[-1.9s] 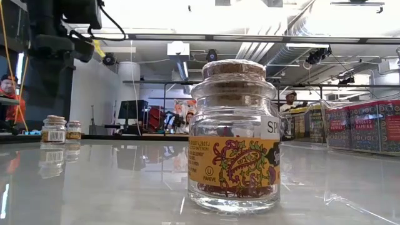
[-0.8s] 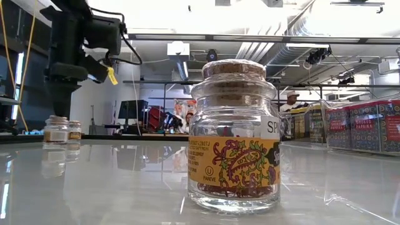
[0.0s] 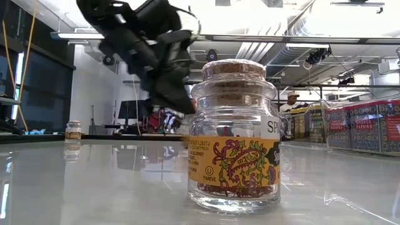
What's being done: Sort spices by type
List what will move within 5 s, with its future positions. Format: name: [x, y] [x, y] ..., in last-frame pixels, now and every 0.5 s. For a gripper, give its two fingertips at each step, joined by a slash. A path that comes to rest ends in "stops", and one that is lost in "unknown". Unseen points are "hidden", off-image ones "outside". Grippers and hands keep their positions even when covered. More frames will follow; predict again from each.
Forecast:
robot's left gripper: [186, 125]/[186, 125] [254, 60]/[254, 60] [163, 69]/[163, 69] [124, 75]/[124, 75] [119, 73]/[119, 73] [114, 70]/[114, 70] [114, 70]/[114, 70] [117, 72]/[117, 72] [121, 74]/[121, 74] stops
robot's right gripper: outside outside outside [229, 54]/[237, 67] [236, 88]/[240, 103] [246, 128]/[251, 133] [247, 147]/[254, 145] [239, 142]/[245, 140] outside/[321, 24] outside outside

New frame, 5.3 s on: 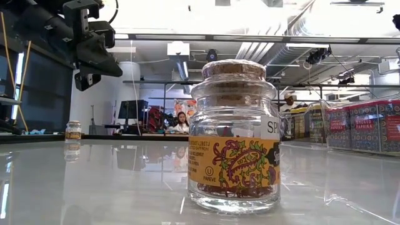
clear plastic bin: hidden hidden [396, 72] [396, 72] [396, 72] [395, 75] [393, 83] [393, 88] stops
robot's left gripper: [121, 75]/[121, 75] [121, 75]/[121, 75] [120, 75]/[120, 75] [119, 75]/[119, 75] [120, 75]/[120, 75] [118, 76]/[118, 76] [117, 75]/[117, 75] [117, 75]/[117, 75] [114, 69]/[114, 69] [111, 65]/[111, 65] [99, 93]/[99, 93]
robot's right gripper: outside outside outside outside outside outside outside outside outside [278, 15]/[278, 15] [240, 12]/[240, 12]

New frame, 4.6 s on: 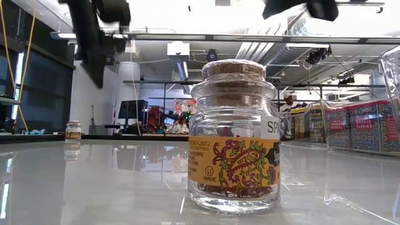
corked glass saffron jar: [74, 131] [74, 131] [74, 131] [74, 131] [74, 131] [74, 131] [75, 131] [90, 131] [127, 131] [158, 132] [164, 132]
robot's left gripper: [102, 86]/[102, 86] [92, 98]/[92, 98] [75, 115]/[75, 115] [76, 123]/[76, 123] [112, 128]/[112, 128] [76, 108]/[76, 108] [75, 116]/[75, 116] [88, 124]/[88, 124] [129, 122]/[129, 122] [185, 115]/[185, 115] [178, 85]/[178, 85]
robot's right gripper: [264, 19]/[264, 19] [241, 13]/[241, 13] [241, 13]/[241, 13] [238, 10]/[238, 10] [236, 9]/[236, 9] [234, 6]/[234, 6] [234, 6]/[234, 6] [234, 5]/[234, 5] [232, 9]/[232, 9] [231, 11]/[231, 11] [231, 6]/[231, 6]

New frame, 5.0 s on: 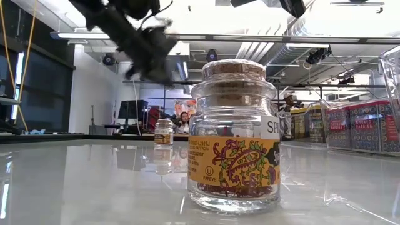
corked glass saffron jar: [164, 132] [164, 132] [183, 132] hidden hidden hidden hidden hidden hidden [280, 38] hidden
robot's left gripper: [178, 85]/[178, 85] [145, 124]/[145, 124] [169, 130]/[169, 130] [196, 97]/[196, 97] [132, 48]/[132, 48] [99, 4]/[99, 4] outside outside [97, 8]/[97, 8] [103, 16]/[103, 16] [116, 27]/[116, 27]
robot's right gripper: [231, 6]/[231, 6] [232, 8]/[232, 8] [232, 7]/[232, 7] [229, 4]/[229, 4] [188, 16]/[196, 35] [195, 78]/[204, 92] [190, 112]/[202, 117] [195, 129]/[208, 132] [199, 137]/[205, 138] [234, 65]/[238, 75] outside

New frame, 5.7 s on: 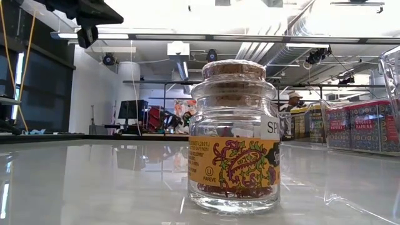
clear plastic bin: [392, 89] [390, 97] stops
robot's left gripper: [123, 21]/[123, 21] [123, 21]/[123, 21] [123, 22]/[123, 22] [123, 22]/[123, 22] [123, 22]/[123, 22] [123, 22]/[123, 22] [119, 27]/[119, 27] [114, 27]/[114, 27] [107, 37]/[107, 37] stops
robot's right gripper: outside outside outside outside outside outside outside outside outside [228, 9]/[219, 81] [214, 125]/[213, 136]

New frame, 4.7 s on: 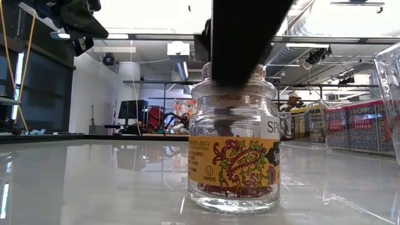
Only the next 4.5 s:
corked glass saffron jar: [234, 137] [240, 106] [275, 34] hidden hidden hidden hidden hidden hidden hidden
robot's left gripper: [107, 37]/[107, 37] [108, 38]/[108, 38] [118, 37]/[118, 37] [125, 41]/[125, 41] stops
robot's right gripper: [229, 82]/[220, 123] [215, 121]/[219, 130] outside outside outside outside outside outside outside outside

